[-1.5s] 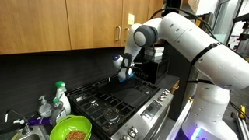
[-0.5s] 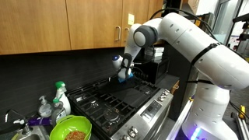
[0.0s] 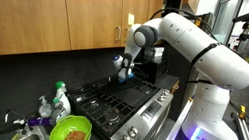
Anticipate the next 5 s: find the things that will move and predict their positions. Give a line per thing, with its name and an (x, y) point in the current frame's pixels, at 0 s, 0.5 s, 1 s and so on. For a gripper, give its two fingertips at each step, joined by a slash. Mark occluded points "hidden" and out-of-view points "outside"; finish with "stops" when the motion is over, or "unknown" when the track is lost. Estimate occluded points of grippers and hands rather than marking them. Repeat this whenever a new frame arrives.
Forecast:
gripper: (127, 81)/(125, 82) (130, 80)/(125, 82) (127, 81)/(126, 82) (125, 82)/(125, 82) (121, 84)/(120, 84) (124, 85)/(123, 85) (137, 89)/(137, 89) (138, 89)/(137, 89) (139, 87)/(135, 88) (134, 80)/(126, 84) (130, 78)/(122, 83)

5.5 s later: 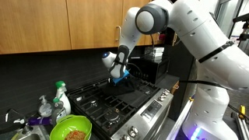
black cloth: (119, 87) (119, 87) (119, 87) (119, 87) (120, 88) (121, 89) (123, 90) (125, 91) stops
gripper: (125, 79)/(118, 85) (129, 79)/(122, 85) (131, 81)/(126, 85) (128, 84)/(128, 85) (130, 87)/(130, 87) (134, 90)/(134, 90) (139, 92)/(138, 93) (138, 89)/(133, 91) (128, 79)/(120, 84) (126, 79)/(118, 84) (132, 80)/(124, 85)

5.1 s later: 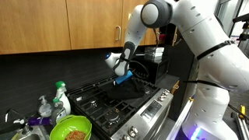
gripper: (132, 80)/(125, 85) (135, 80)/(128, 85) (138, 80)/(131, 84) (138, 80)/(131, 85) (139, 81)/(132, 86) (138, 84)/(135, 85) (137, 85)/(136, 85) (137, 84)/(135, 85) (138, 83)/(134, 85) (138, 84)/(137, 84) (138, 85)/(138, 85)

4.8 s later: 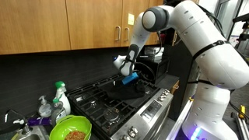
black cloth: (125, 91) (126, 91) (126, 91) (127, 91) (128, 91) (128, 91) (129, 91) (130, 91) (131, 92) stops
gripper: (138, 85)/(137, 85) (138, 84)/(138, 84) (140, 83)/(140, 84) (142, 86)/(142, 86) (143, 87)/(142, 87) (143, 88)/(142, 88) (146, 87)/(146, 87) (150, 87)/(150, 87) (153, 92)/(153, 92) (155, 97)/(154, 97) (157, 104)/(156, 104)

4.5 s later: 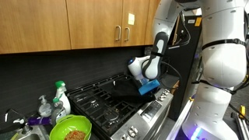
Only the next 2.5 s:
gripper: (154, 97)/(154, 97) (157, 104)/(156, 104) (157, 103)/(154, 104) (157, 101)/(152, 104) (156, 96)/(147, 101) (155, 90)/(145, 94)

